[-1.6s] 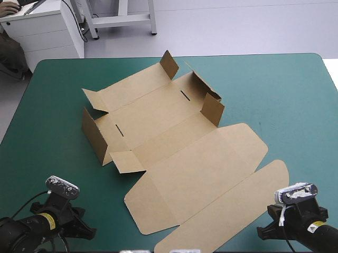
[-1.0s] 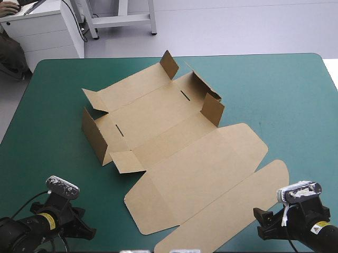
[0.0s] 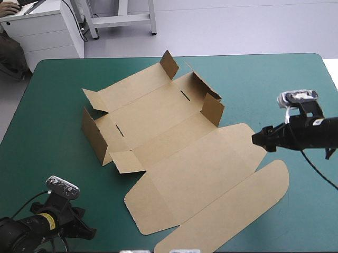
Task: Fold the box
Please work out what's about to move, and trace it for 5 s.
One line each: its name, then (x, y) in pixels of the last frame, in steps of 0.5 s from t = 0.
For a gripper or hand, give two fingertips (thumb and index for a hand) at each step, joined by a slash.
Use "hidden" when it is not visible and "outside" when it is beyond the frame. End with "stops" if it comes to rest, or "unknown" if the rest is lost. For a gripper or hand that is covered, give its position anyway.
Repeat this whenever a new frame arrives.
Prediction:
brown cardboard box: (185, 155) (185, 155) (185, 155) (185, 155) (185, 155) (183, 148) (175, 144) (172, 154) (170, 160) (171, 164) (171, 168)
left gripper: (80, 212)/(90, 231) (80, 212)/(90, 231) (80, 212)/(90, 231) (80, 212)/(90, 231) (80, 212)/(90, 231) (81, 209)/(90, 229) (78, 188)/(83, 215) (69, 176)/(75, 208) (66, 174)/(73, 207) stops
right gripper: (252, 141)/(252, 137) (235, 125)/(237, 118) (218, 110)/(221, 98) (209, 107)/(213, 97) (207, 114)/(210, 108) (205, 102)/(207, 98) (194, 93)/(196, 90) (176, 99)/(176, 96) (176, 97)/(179, 90) (185, 91)/(193, 79) (194, 84)/(207, 69)
human hand: (14, 5)/(21, 6) (14, 4)/(20, 6) (14, 4)/(20, 6) (12, 3)/(18, 4) (8, 1)/(14, 2) outside (14, 1)/(21, 4) (15, 2)/(22, 4) (16, 3)/(24, 6) stops

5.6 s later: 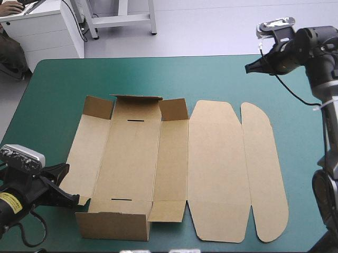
left gripper: (68, 166)/(76, 199) (71, 144)/(81, 171) (73, 123)/(86, 143) (73, 107)/(84, 120) (62, 112)/(58, 119) (58, 118)/(41, 121) (68, 129)/(47, 136) (86, 148)/(64, 158) (89, 156)/(73, 163) (90, 161)/(80, 165) (91, 165)/(86, 167)
right gripper: (248, 70)/(261, 61) (258, 103)/(272, 93) (269, 137)/(282, 125) (277, 164)/(290, 152) (276, 174)/(289, 160) (276, 181)/(288, 166) stops

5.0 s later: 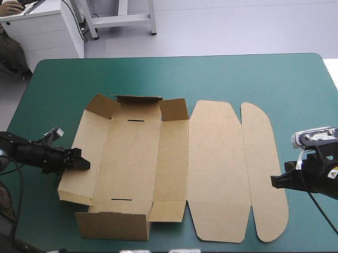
brown cardboard box: (172, 167) (175, 162) (177, 156) (181, 150) (189, 144) (200, 160) (193, 167) (185, 174) (180, 177) (177, 176) (175, 175)
left gripper: (90, 166)/(86, 168) (94, 155)/(90, 157) (98, 144)/(95, 146) (102, 129)/(100, 132) (115, 100)/(113, 102) (138, 100)/(136, 99) (145, 107)/(143, 105) (151, 114)/(150, 111) (154, 117)/(153, 114) (152, 116)/(152, 113) (151, 115)/(150, 112)
right gripper: (274, 181)/(286, 165) (274, 181)/(286, 165) (274, 181)/(287, 165) (275, 181)/(287, 165) (275, 181)/(287, 165) (275, 181)/(287, 165) (274, 180)/(286, 164) (273, 180)/(285, 163) (272, 166)/(283, 150) (269, 132)/(279, 118) (266, 99)/(275, 86)

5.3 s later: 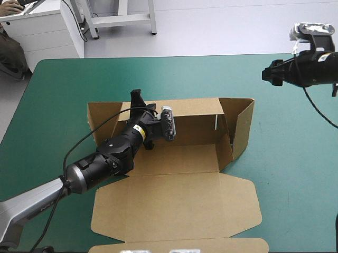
brown cardboard box: (174, 174) (174, 174) (174, 174) (173, 174) (172, 175) (172, 176) (171, 175) (170, 174) (170, 173) (195, 171) (203, 171)
left gripper: (149, 114)/(149, 112) (149, 114)/(149, 112) (150, 116)/(150, 114) (151, 116)/(150, 114) (151, 116)/(150, 114) (151, 116)/(150, 114) (150, 117)/(150, 114) (149, 117)/(148, 114) (149, 121)/(148, 112) (178, 141)/(175, 102) (178, 162)/(175, 121)
right gripper: (265, 79)/(273, 67) (240, 84)/(246, 71) (236, 89)/(241, 75) (236, 101)/(239, 93) (231, 118)/(233, 112) (223, 130)/(224, 126) (215, 138)/(215, 135) (204, 137)/(204, 134) (215, 128)/(222, 129) (228, 122)/(235, 116) (234, 118)/(240, 114)

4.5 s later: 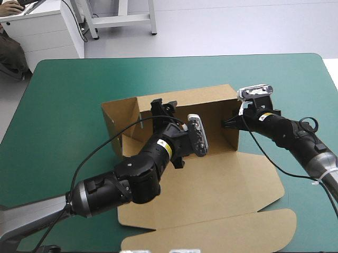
brown cardboard box: (195, 171) (203, 171) (203, 171) (202, 172) (202, 172) (201, 171) (204, 175) (206, 179) stops
left gripper: (178, 141)/(175, 102) (178, 161)/(175, 120) (128, 147)/(130, 131) (77, 131)/(85, 141) (41, 131)/(54, 160) (55, 161)/(67, 189) (57, 164)/(69, 192) (56, 161)/(68, 189) stops
right gripper: (228, 122)/(234, 116) (234, 118)/(240, 114) (234, 118)/(240, 114) (234, 119)/(240, 115) (234, 119)/(240, 115) (238, 113)/(244, 110) (236, 112)/(241, 110) (233, 114)/(237, 113) (230, 109)/(240, 106) (232, 111)/(245, 107) (228, 124)/(246, 119)

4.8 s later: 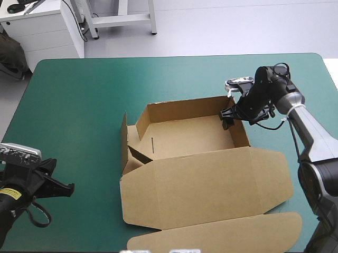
brown cardboard box: (206, 180) (209, 173) (211, 166) (224, 143) (227, 139) (218, 139) (223, 143) (228, 147) (230, 148) (225, 141) (220, 134)
left gripper: (55, 160)/(68, 188) (57, 160)/(69, 188) (59, 159)/(70, 187) (64, 159)/(78, 177) (104, 141)/(104, 148) (113, 126)/(113, 129) (130, 120)/(130, 123) (147, 114)/(147, 117) (161, 108)/(161, 111) (167, 101)/(167, 105) (174, 94)/(173, 99)
right gripper: (226, 128)/(247, 121) (232, 119)/(245, 115) (238, 110)/(244, 108) (270, 91)/(276, 89) (276, 89)/(282, 86) (271, 89)/(276, 86) (267, 90)/(273, 87) (264, 91)/(270, 88) (260, 90)/(266, 88) (257, 86)/(263, 84) (254, 83)/(260, 80)

